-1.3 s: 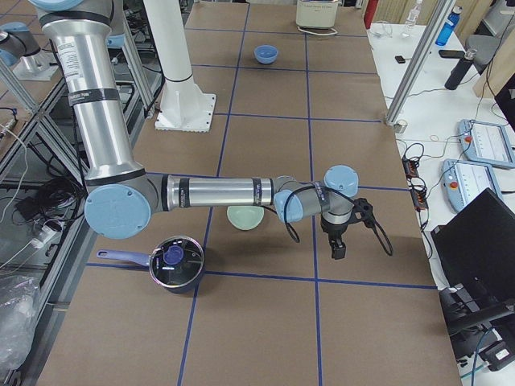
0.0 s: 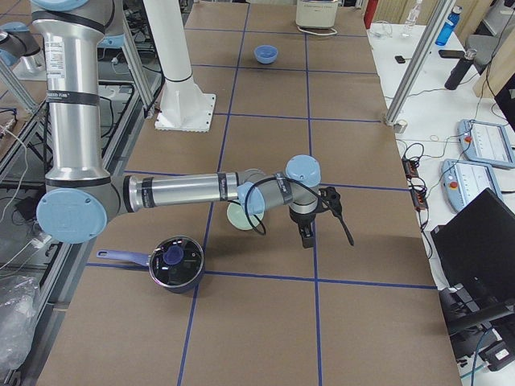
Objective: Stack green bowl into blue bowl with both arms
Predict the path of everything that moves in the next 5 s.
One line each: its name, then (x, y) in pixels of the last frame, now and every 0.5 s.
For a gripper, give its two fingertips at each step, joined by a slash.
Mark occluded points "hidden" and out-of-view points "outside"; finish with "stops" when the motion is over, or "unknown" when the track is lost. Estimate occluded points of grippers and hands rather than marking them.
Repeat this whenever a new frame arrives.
robot's left gripper: outside (291, 9)/(290, 14) (287, 22)/(287, 27) (284, 29)/(283, 34) (274, 36)/(273, 41) (268, 43)/(268, 49) (267, 44)/(267, 50) (267, 45)/(267, 50) (267, 46)/(267, 51) (267, 49)/(267, 51) (267, 50)/(267, 50)
robot's right gripper: (301, 221)/(308, 245) (280, 215)/(283, 240) (274, 206)/(274, 228) (263, 210)/(263, 232) (255, 214)/(256, 236) (254, 215)/(254, 237) (252, 216)/(252, 238) (250, 217)/(251, 238) (249, 221)/(250, 239) (250, 229)/(250, 233) (251, 231)/(251, 233)

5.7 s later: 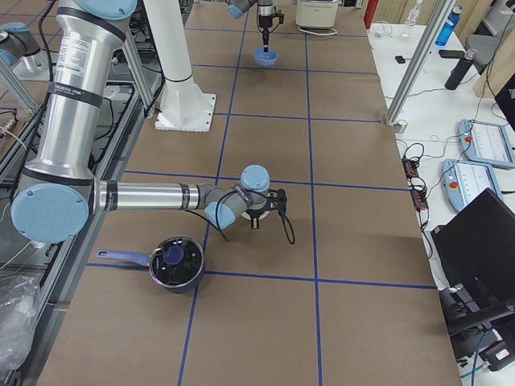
green bowl: (254, 206) (271, 187) (287, 168) (294, 147) (301, 126) (295, 115) (288, 105) (282, 94) (277, 96) stops
blue bowl: (266, 57) (274, 66) (282, 73) hidden hidden hidden hidden (271, 110) stops
robot's left gripper: (265, 52)/(265, 52) (272, 58)/(273, 58) (280, 72)/(281, 72) (277, 92)/(277, 92) (270, 101)/(271, 102) (268, 99)/(269, 100) (279, 71)/(279, 77) (289, 47)/(288, 53) (287, 34)/(285, 40) (286, 28)/(283, 34) (286, 27)/(283, 33)
robot's right gripper: (255, 220)/(255, 221) (271, 201)/(270, 202) (288, 177)/(288, 178) (297, 150)/(297, 151) (296, 136)/(295, 136) (295, 129)/(294, 130) (287, 116)/(287, 117) (275, 103)/(275, 104) (270, 105)/(269, 106) (270, 110)/(269, 110) (270, 111)/(270, 112)

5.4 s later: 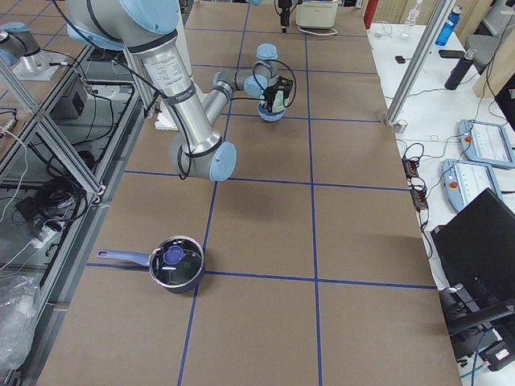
robot's left gripper: (286, 27)/(283, 33) (286, 27)/(283, 33) (286, 27)/(283, 33) (286, 27)/(283, 33) (287, 26)/(284, 31) (288, 19)/(285, 24) (290, 10)/(286, 16) (288, 7)/(285, 12) (288, 4)/(284, 10) outside/(286, 0) outside
robot's right gripper: (271, 111)/(270, 112) (272, 110)/(271, 111) (273, 112)/(273, 113) (275, 109)/(272, 117) (277, 102)/(272, 116) (297, 112)/(295, 128) (321, 155)/(324, 174) (328, 202)/(335, 224) (324, 230)/(330, 255) (330, 231)/(335, 257) (335, 229)/(341, 256)

